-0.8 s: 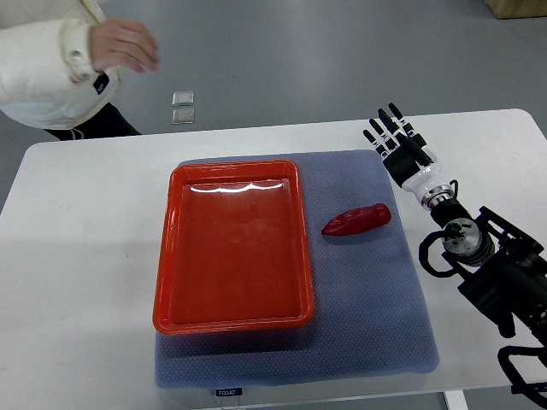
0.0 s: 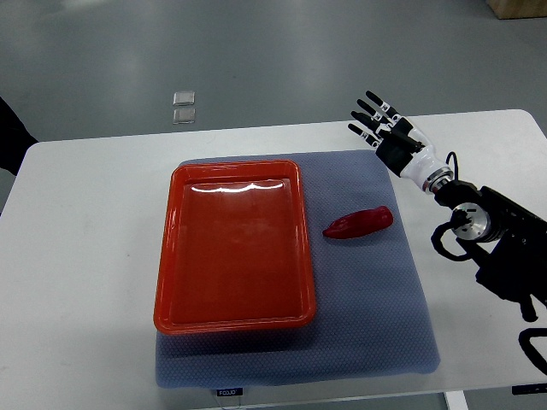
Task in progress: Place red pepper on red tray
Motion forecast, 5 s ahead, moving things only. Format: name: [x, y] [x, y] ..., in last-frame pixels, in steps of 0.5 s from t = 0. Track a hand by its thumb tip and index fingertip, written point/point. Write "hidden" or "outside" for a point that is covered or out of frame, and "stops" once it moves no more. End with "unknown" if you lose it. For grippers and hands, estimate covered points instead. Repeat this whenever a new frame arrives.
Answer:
red pepper: [358, 223] [358, 223] [358, 223] [358, 223] [358, 223] [360, 223] [361, 223] [338, 221] [277, 215] [223, 220] [206, 257]
black and white robot hand: [404, 123]/[368, 93] [381, 174]/[362, 127] [396, 206]/[355, 166] [382, 223]/[343, 181] [371, 237]/[335, 194] [374, 235]/[344, 200] [376, 233]/[353, 206] [354, 228]/[333, 207] [295, 221]/[271, 199] [242, 224]/[215, 204] [222, 259]/[196, 242]

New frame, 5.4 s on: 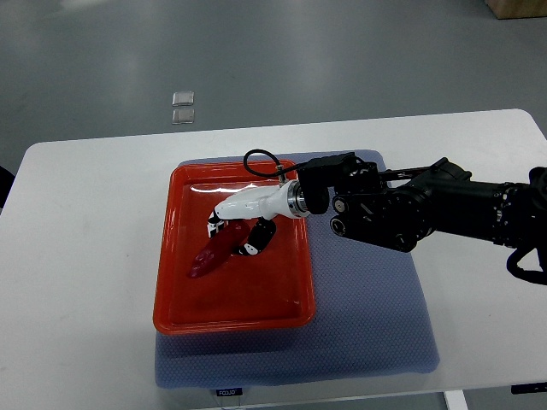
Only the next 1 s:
red pepper: [219, 249] [233, 254] [233, 254]
black and white robot hand: [235, 251]/[210, 235] [250, 255]/[219, 242] [249, 192]/[210, 158]

